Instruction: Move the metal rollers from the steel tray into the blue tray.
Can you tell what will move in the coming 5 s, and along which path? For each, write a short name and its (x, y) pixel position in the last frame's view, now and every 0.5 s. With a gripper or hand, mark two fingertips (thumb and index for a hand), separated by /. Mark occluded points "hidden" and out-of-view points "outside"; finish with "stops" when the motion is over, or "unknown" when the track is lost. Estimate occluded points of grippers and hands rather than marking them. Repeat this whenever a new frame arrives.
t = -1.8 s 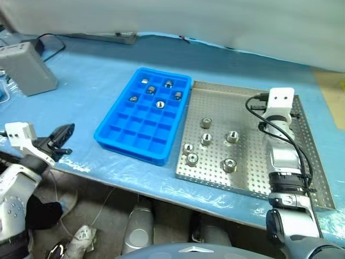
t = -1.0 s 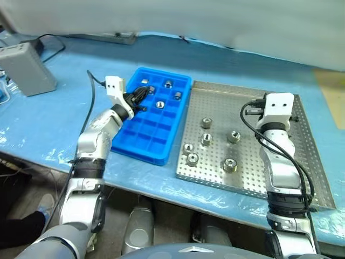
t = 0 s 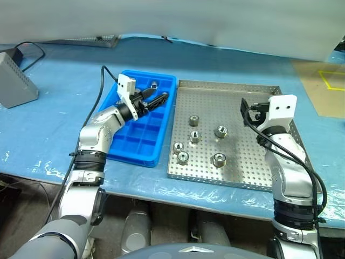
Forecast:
metal roller: (194, 121) (194, 121) (194, 121) (191, 120) (188, 120) (187, 121) (186, 122) (185, 120) (187, 114) (183, 99) (142, 121)
metal roller: (221, 132) (222, 132) (221, 132) (218, 131) (215, 131) (214, 131) (213, 131) (213, 131) (213, 131) (214, 131) hidden
metal roller: (178, 148) (178, 148) (179, 148) (176, 148) (174, 148) (173, 149) (172, 149) (172, 149) (172, 149) (173, 149) (183, 149)
left gripper: (157, 88)/(168, 95) (183, 81)/(195, 94) (190, 99)/(198, 115) (188, 108)/(196, 120) (187, 113)/(193, 122) (185, 116)/(190, 127) (184, 117)/(189, 128) (185, 115)/(190, 125) (188, 110)/(191, 117) (186, 96)/(188, 103) (144, 119)/(148, 125)
right gripper: (243, 98)/(272, 97) (243, 96)/(274, 93) (248, 105)/(278, 105) (253, 113)/(281, 113) (255, 115)/(282, 116) (256, 114)/(282, 115) (253, 114)/(279, 114) (245, 113)/(272, 111) (233, 108)/(261, 104) (211, 104)/(237, 94) (177, 119)/(192, 99)

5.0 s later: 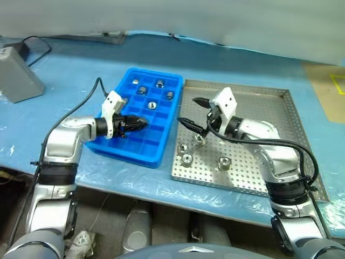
metal roller: (142, 121) (122, 111) (120, 117) hidden hidden (107, 127) (104, 128) (102, 129) (102, 129) (104, 128) (109, 125)
metal roller: (200, 140) (207, 141) (206, 140) (204, 139) (200, 139) (194, 138) (193, 138) (191, 137) (189, 136) (179, 128) (154, 108)
metal roller: hidden hidden hidden hidden (225, 134) (219, 132) (217, 132) (214, 131) (214, 131) (216, 132) (222, 133)
metal roller: (224, 163) (231, 166) (230, 165) (228, 165) (224, 163) (219, 161) (217, 161) (215, 159) (215, 159) (216, 160) (221, 162)
metal roller: (187, 160) (194, 160) (192, 160) (190, 160) (186, 159) (182, 160) (181, 160) (179, 159) (178, 159) (180, 159) (184, 160)
metal roller: (183, 149) (189, 149) (189, 149) (187, 149) (182, 149) (177, 150) (176, 150) (174, 149) (174, 149) (175, 149) (180, 149)
left gripper: (144, 119)/(148, 125) (123, 106)/(129, 112) (121, 112)/(130, 115) (148, 106)/(157, 114) (179, 108)/(187, 120) (195, 124)/(199, 139) (196, 130)/(199, 147) (197, 133)/(200, 147) (194, 132)/(196, 144) (183, 123)/(185, 134) (158, 104)/(163, 112)
right gripper: (177, 119)/(192, 99) (165, 124)/(176, 103) (167, 124)/(177, 103) (191, 120)/(208, 102) (214, 125)/(236, 109) (223, 143)/(247, 129) (227, 146)/(251, 133) (228, 148)/(252, 136) (227, 147)/(250, 133) (215, 137)/(237, 122) (190, 122)/(208, 104)

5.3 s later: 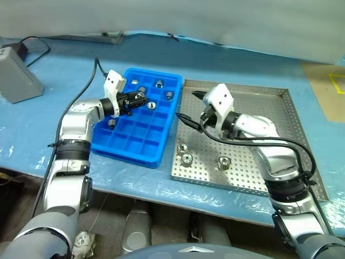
metal roller: (112, 124) hidden hidden hidden hidden hidden hidden (99, 130) (99, 130) stops
metal roller: (140, 97) (135, 110) (140, 103) (143, 107) (142, 111) (134, 113) (126, 116) (119, 118) stops
metal roller: (225, 134) hidden hidden hidden hidden hidden hidden (211, 129) stops
metal roller: (224, 163) (233, 166) (233, 167) (232, 166) (231, 165) (224, 162) (217, 159) (212, 157) stops
metal roller: (187, 160) (195, 160) (195, 160) (194, 160) (194, 160) (187, 159) (181, 158) (176, 158) stops
metal roller: (182, 149) (191, 149) (191, 149) (190, 149) (189, 149) (183, 149) (176, 148) (171, 148) stops
left gripper: (143, 92)/(149, 99) (137, 106)/(143, 112) (142, 99)/(148, 105) (143, 102)/(151, 108) (143, 104)/(156, 110) (169, 104)/(181, 113) (194, 104)/(207, 115) (214, 107)/(226, 120) (210, 118)/(220, 130) (208, 123)/(217, 135) (208, 124)/(216, 134)
right gripper: (175, 113)/(191, 92) (169, 119)/(182, 97) (171, 122)/(184, 101) (174, 123)/(188, 103) (175, 123)/(189, 103) (197, 126)/(217, 110) (219, 130)/(244, 116) (236, 133)/(266, 121) (235, 133)/(265, 122) (234, 135)/(263, 125) (229, 139)/(257, 128)

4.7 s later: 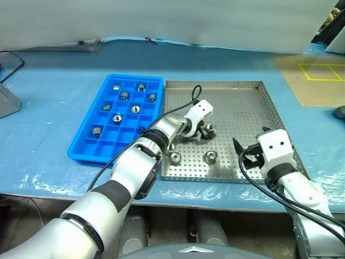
metal roller: (96, 132) (96, 132) (96, 132) (101, 129) (106, 127) (114, 123) (122, 119) (124, 119) hidden (119, 121) (119, 122)
metal roller: (117, 119) (116, 119) (116, 119) (121, 117) (126, 115) (134, 113) (142, 111) (143, 111) (142, 112) (139, 112) hidden
metal roller: (210, 129) (210, 129) (211, 131) (189, 117) (166, 104) (141, 108) (125, 128) (127, 133) (128, 138) hidden hidden
metal roller: (211, 158) (211, 158) (211, 158) (215, 159) (219, 161) (225, 163) (231, 166) (232, 167) (231, 166) (228, 165) (226, 163)
metal roller: (175, 159) (175, 159) (175, 159) (179, 159) (182, 159) (188, 160) (193, 160) (194, 160) (194, 160) (190, 159) (190, 159)
metal roller: (170, 149) (170, 149) (170, 149) (174, 149) (178, 149) (184, 149) (189, 149) (190, 149) (190, 149) (187, 149) (185, 149)
left gripper: (208, 123)/(217, 135) (209, 124)/(215, 134) (209, 125)/(215, 135) (187, 113)/(193, 121) (166, 101)/(171, 108) (141, 105)/(146, 112) (124, 126)/(130, 133) (126, 124)/(133, 133) (150, 111)/(156, 129) (166, 135)/(170, 151) (167, 132)/(172, 147)
right gripper: (233, 138)/(262, 127) (226, 140)/(254, 129) (227, 140)/(256, 129) (212, 133)/(236, 119) (197, 127)/(216, 109) (183, 125)/(197, 105) (177, 130)/(187, 108) (180, 134)/(191, 112) (204, 154)/(212, 129) (216, 171)/(225, 149) (217, 169)/(222, 158)

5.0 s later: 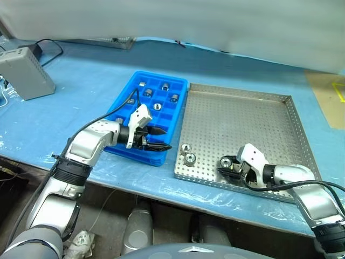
metal roller: (119, 122) hidden (121, 119) (121, 119) hidden hidden hidden hidden hidden (198, 129) (219, 115)
metal roller: hidden (134, 114) (138, 113) (140, 112) (140, 112) (140, 113) (138, 113) hidden hidden hidden hidden
metal roller: hidden (120, 140) (125, 138) (126, 137) (126, 137) (125, 137) (124, 138) (124, 139) hidden hidden hidden
metal roller: (226, 163) (212, 135) (184, 116) (169, 113) (168, 118) stops
metal roller: (190, 159) (186, 159) (190, 159) (192, 159) (191, 160) (191, 160) (189, 159) (188, 157) (189, 155) (192, 154) (193, 150)
left gripper: (167, 132)/(172, 147) (154, 119)/(160, 133) (135, 112)/(143, 124) (130, 110)/(140, 122) (140, 111)/(149, 123) (150, 114)/(157, 126) (156, 113)/(164, 125) (166, 108)/(176, 119) (169, 107)/(180, 117) (168, 107)/(179, 118) (171, 107)/(182, 118)
right gripper: (217, 169)/(222, 158) (204, 141)/(210, 130) (177, 121)/(183, 111) (163, 115)/(170, 103) (178, 134)/(184, 118) (187, 156)/(192, 139) (184, 164)/(191, 149) (183, 161)/(190, 147) (181, 159)/(188, 146) (180, 158)/(187, 145) (184, 152)/(191, 139)
human hand: outside outside outside outside outside outside outside (115, 121)/(122, 120) (105, 99)/(108, 97) (89, 61)/(86, 58) outside

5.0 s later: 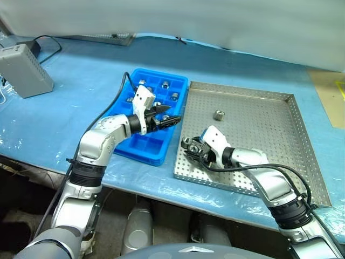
metal roller: (193, 150) (193, 148) (201, 147) (214, 134) (216, 115) (215, 116) stops
metal roller: (187, 142) (185, 142) (192, 142) (205, 127) (206, 105) (205, 107) (204, 108) stops
left gripper: (171, 107)/(182, 118) (173, 105)/(184, 115) (175, 104)/(185, 115) (185, 101)/(191, 117) (202, 95)/(204, 117) (205, 93)/(205, 117) (208, 91)/(206, 117) (206, 94)/(205, 119) (204, 97)/(204, 119) (205, 101)/(203, 117) (205, 103)/(202, 115)
right gripper: (184, 152)/(191, 139) (185, 151)/(192, 140) (193, 151)/(199, 140) (205, 137)/(212, 127) (206, 117)/(214, 108) (205, 119)/(213, 109) stops

